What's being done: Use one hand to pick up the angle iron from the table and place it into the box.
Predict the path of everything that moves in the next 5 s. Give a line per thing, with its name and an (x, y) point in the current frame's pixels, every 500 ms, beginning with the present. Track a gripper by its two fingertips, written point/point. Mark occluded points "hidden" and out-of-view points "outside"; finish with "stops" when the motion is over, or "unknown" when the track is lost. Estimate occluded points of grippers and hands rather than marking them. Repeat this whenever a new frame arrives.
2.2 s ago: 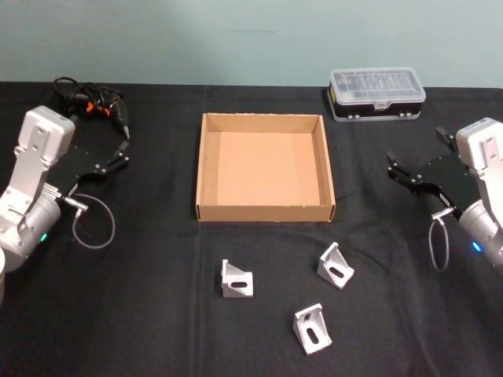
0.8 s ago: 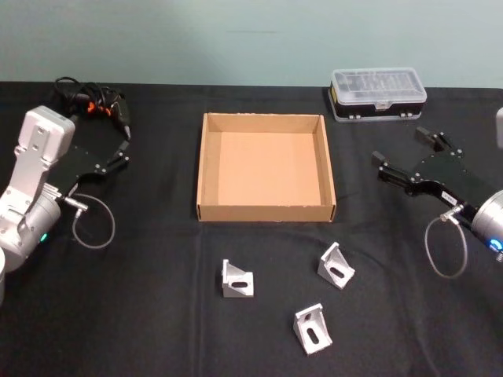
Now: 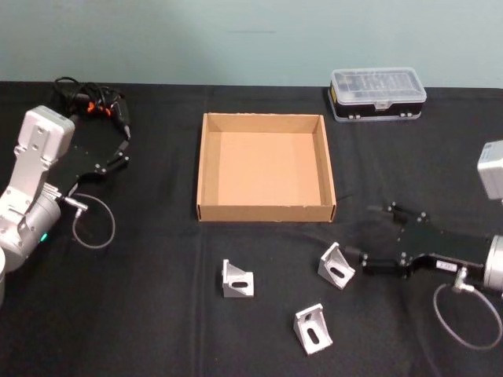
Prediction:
silver angle bracket: (336, 266) (336, 266) (336, 266) (336, 266) (336, 266) (336, 263) (337, 255) (333, 185) (302, 154) (276, 131) (272, 148)
robot's right gripper: (348, 256)/(370, 215) (328, 272)/(350, 231) (318, 270)/(343, 232) (309, 274)/(334, 237) (308, 273)/(333, 238) (314, 264)/(327, 246) (315, 256)/(327, 239) (310, 184)/(324, 169) (278, 124)/(294, 110) (251, 126)/(266, 114) (254, 148)/(268, 135)

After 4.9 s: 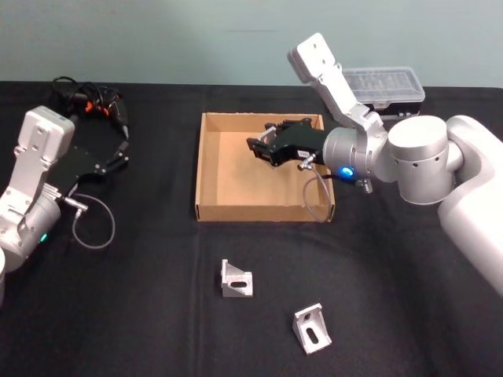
silver angle bracket: (270, 145) (278, 161) (280, 167) stops
robot's right gripper: (252, 144)/(267, 132) (261, 160)/(275, 148) (258, 161)/(276, 146) (252, 165)/(284, 138) (258, 144)/(291, 116) (283, 183)/(305, 143) (304, 295)/(303, 242) (313, 334)/(304, 277) (307, 332)/(301, 277) (305, 332)/(301, 278) (303, 323)/(300, 286)

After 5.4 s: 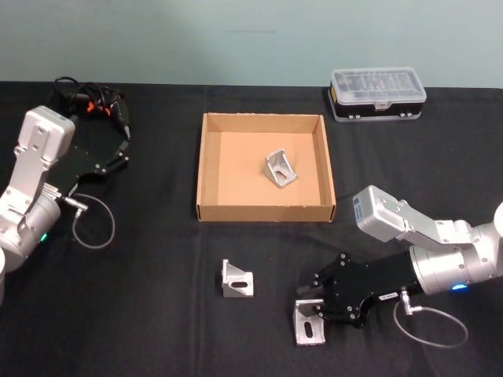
silver angle bracket: (309, 322) (306, 304) (298, 256) (277, 181) (249, 137) (232, 147) (231, 156) (224, 149) (229, 149) stops
robot's right gripper: (304, 311)/(303, 297) (305, 306)/(305, 300) (298, 246)/(299, 241) (284, 148)/(286, 144) (251, 128)/(254, 124) (233, 138)/(236, 134) (232, 146)/(234, 142) (226, 150)/(236, 135) (219, 159)/(242, 127) (223, 152)/(250, 117) (235, 211)/(255, 168)

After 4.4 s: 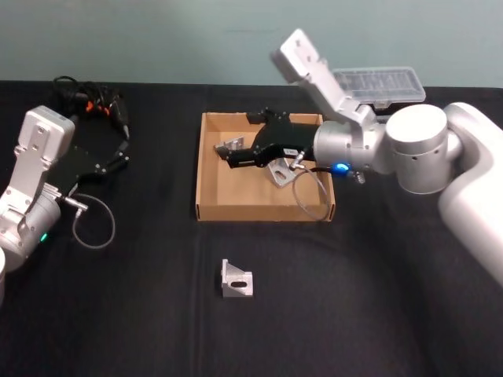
silver angle bracket: (237, 281) (237, 281) (237, 281) (237, 281) (237, 281) (237, 281) (237, 281) (237, 281) (233, 254) (240, 183) (242, 152)
robot's right gripper: (222, 154)/(249, 119) (233, 194)/(255, 153) (238, 287)/(246, 235) (233, 306)/(240, 253) (221, 305)/(230, 254) (213, 302)/(223, 254) (213, 300)/(222, 256) (215, 289)/(220, 266) (210, 264)/(216, 241) (217, 177)/(228, 158) (223, 155)/(236, 139)

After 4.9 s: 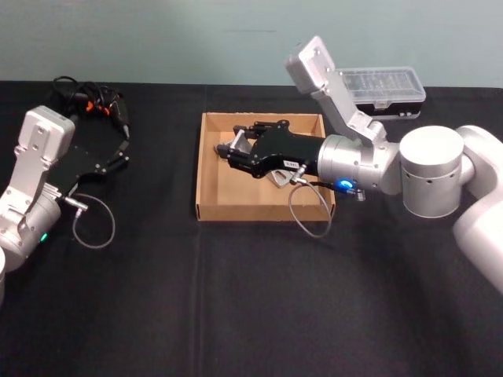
silver angle bracket: (243, 151) (239, 159) (238, 165) (240, 171) (242, 177) stops
robot's right gripper: (223, 152)/(236, 135) (221, 163)/(235, 148) (219, 168)/(232, 153) (222, 169)/(236, 154) (216, 174)/(240, 148) (211, 175)/(239, 143) (234, 135)/(268, 103) (288, 142)/(326, 116) (294, 149)/(332, 125) stops

